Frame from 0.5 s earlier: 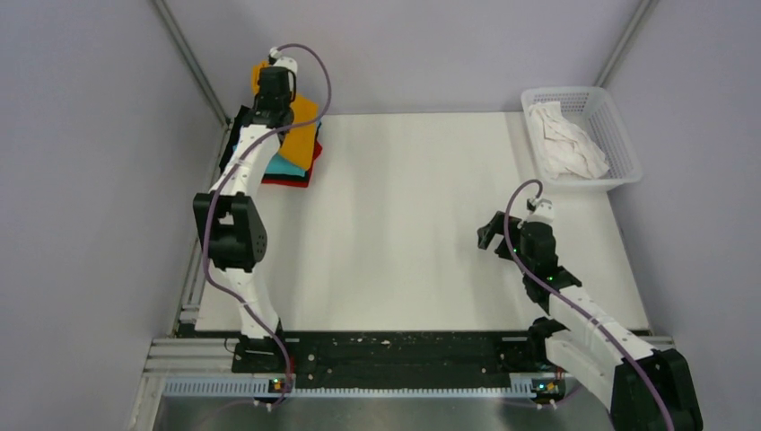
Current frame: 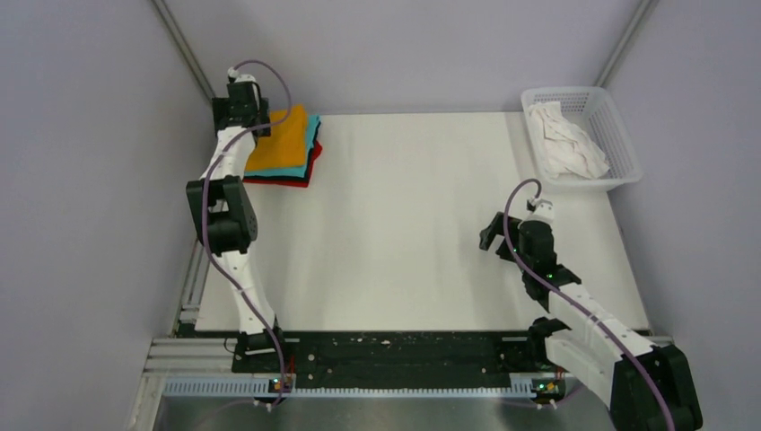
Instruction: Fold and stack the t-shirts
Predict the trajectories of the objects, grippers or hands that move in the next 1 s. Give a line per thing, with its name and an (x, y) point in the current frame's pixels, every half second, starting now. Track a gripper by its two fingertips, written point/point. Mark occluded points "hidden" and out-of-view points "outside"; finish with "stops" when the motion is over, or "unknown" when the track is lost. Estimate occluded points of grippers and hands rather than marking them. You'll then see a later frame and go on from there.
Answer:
robot's left gripper: (224, 131)/(256, 129) (254, 122)/(285, 110) (323, 203)/(352, 203)

